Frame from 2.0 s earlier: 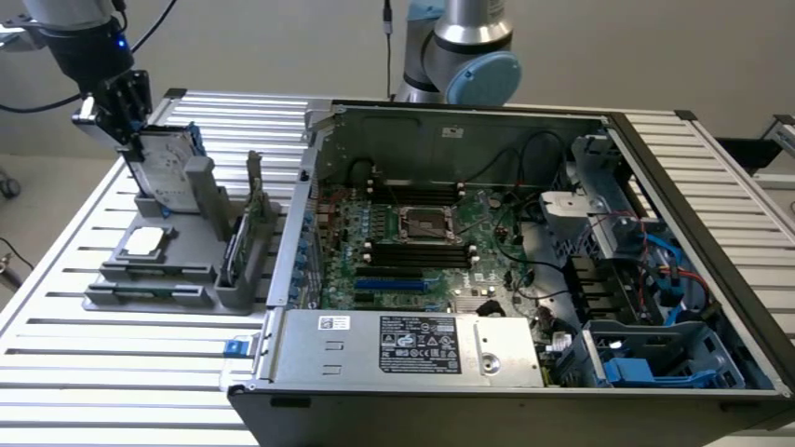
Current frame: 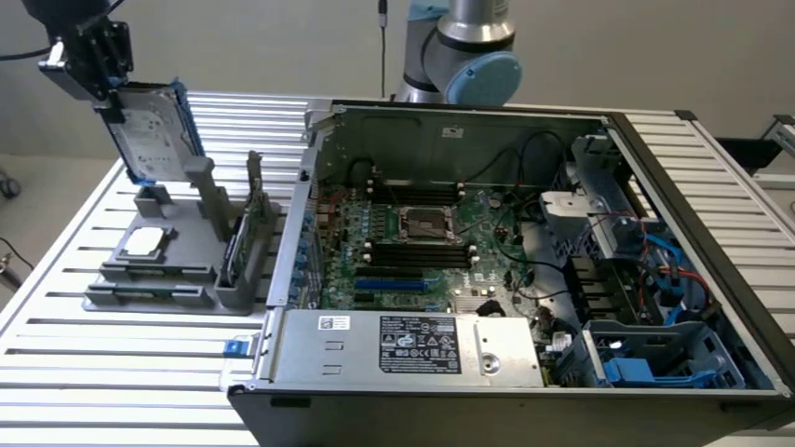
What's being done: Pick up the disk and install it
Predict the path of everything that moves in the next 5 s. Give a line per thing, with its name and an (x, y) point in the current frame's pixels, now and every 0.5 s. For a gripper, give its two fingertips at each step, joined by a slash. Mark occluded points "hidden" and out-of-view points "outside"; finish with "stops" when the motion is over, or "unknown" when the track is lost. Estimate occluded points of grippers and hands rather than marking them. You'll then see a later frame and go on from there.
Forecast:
hard disk in blue caddy: (152, 132) (148, 114) (151, 100) (158, 84) (168, 70) (179, 56) (190, 42) (207, 36) (224, 30) (240, 24) (261, 20)
black two-finger gripper: (116, 122)/(121, 114) (110, 103)/(115, 95) (111, 86)/(115, 79) (117, 70)/(122, 62) (125, 52)/(130, 45) (135, 34)/(139, 27) (144, 15)/(149, 9) outside outside outside outside

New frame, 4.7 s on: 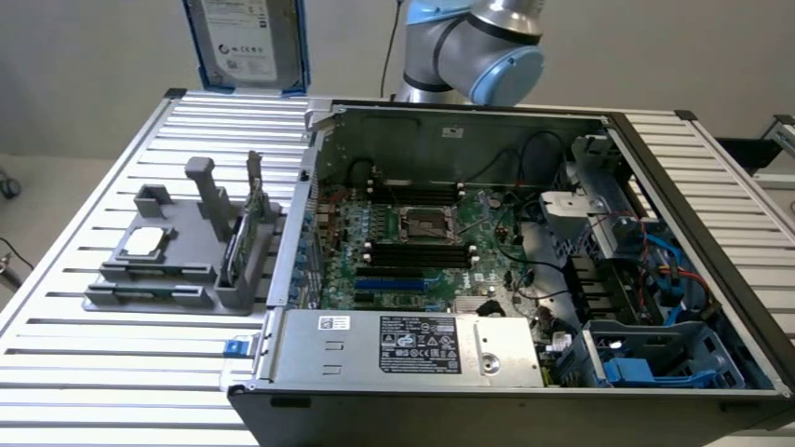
hard disk in blue caddy: (247, 21) (270, 19) (292, 17) (315, 14) (336, 13) (350, 14) (368, 17) (393, 21) (422, 24) (451, 27) (473, 30)

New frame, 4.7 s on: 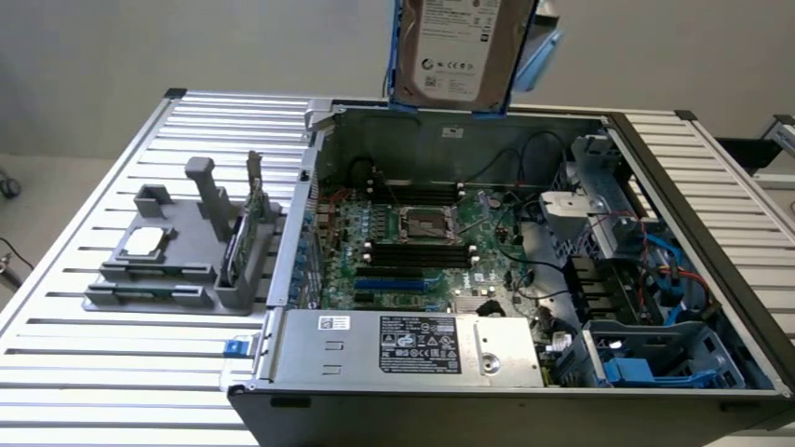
hard disk in blue caddy: (462, 29) (479, 32) (497, 34) (514, 37) (531, 42) (546, 51) (564, 61) (584, 70) (611, 81) (639, 93) (666, 105)
black two-finger gripper: outside outside outside outside (503, 7)/(502, 1) (518, 16)/(515, 7) (535, 25)/(532, 15) (554, 34)/(550, 23) (578, 45)/(573, 33) (610, 56)/(604, 43) (644, 67)/(636, 53)

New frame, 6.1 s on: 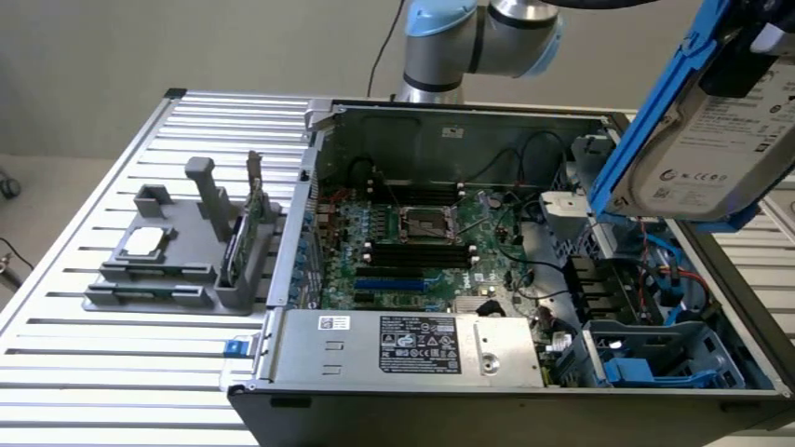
hard disk in blue caddy: (720, 134) (728, 152) (735, 171) (742, 189) (749, 207) (747, 220) (742, 229) (737, 238) (730, 246) (724, 253) (718, 260)
black two-finger gripper: (722, 96)/(709, 79) (734, 120)/(722, 103) (747, 144)/(734, 126) (760, 167)/(747, 149) (773, 191)/(759, 172) (770, 207)/(756, 187) (764, 218)/(750, 198) (756, 228)/(743, 208) (749, 238)/(736, 218) (741, 246)/(730, 226) (734, 255)/(723, 235)

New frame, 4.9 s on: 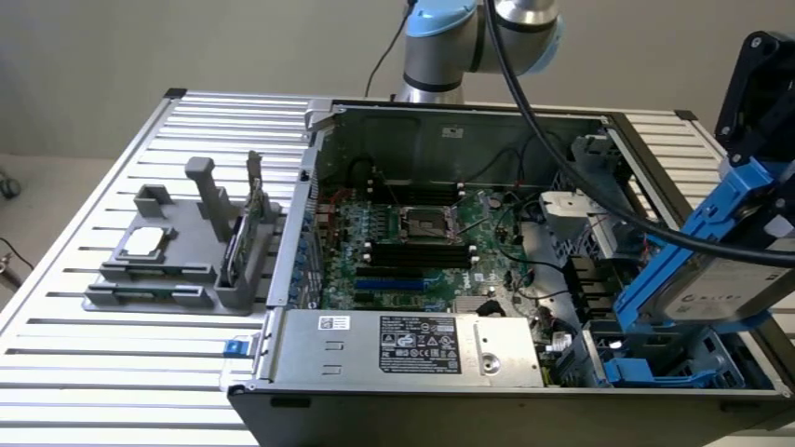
hard disk in blue caddy: (719, 258) (713, 264) (707, 271) (701, 277) (694, 283) (692, 285) (689, 286) (686, 288) (683, 291) (681, 294) (678, 297)
black two-finger gripper: (735, 253)/(724, 233) (729, 260)/(718, 240) (723, 266)/(712, 246) (717, 273)/(706, 253) (711, 279)/(701, 259) (707, 281)/(697, 261) (704, 282)/(694, 263) (701, 284)/(691, 264) (697, 287)/(687, 267) (693, 290)/(683, 270) (688, 293)/(679, 273)

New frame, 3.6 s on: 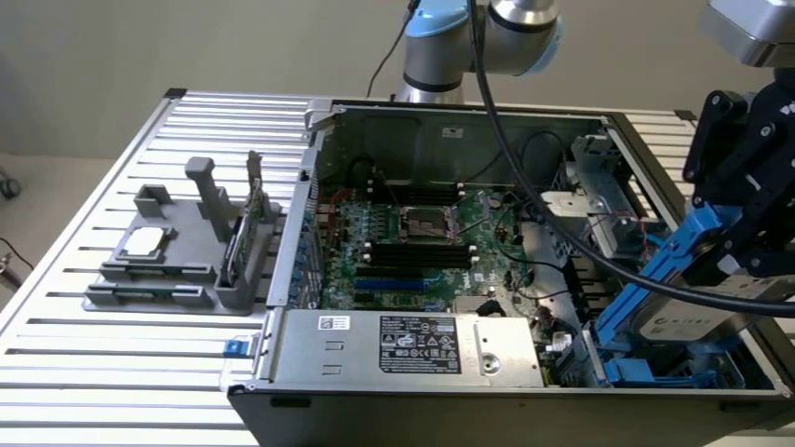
hard disk in blue caddy: (686, 288) (683, 291) (680, 294) (677, 297) (674, 300) (657, 327) (640, 354) (634, 365) stops
black two-finger gripper: (701, 284)/(691, 264) (696, 287)/(687, 268) (692, 291)/(683, 271) (688, 294)/(679, 274) (683, 297)/(674, 277) (680, 300)/(666, 271) (676, 304)/(657, 266) (672, 307)/(652, 265) (665, 304)/(652, 276) (657, 303)/(649, 288) (647, 307)/(642, 296)

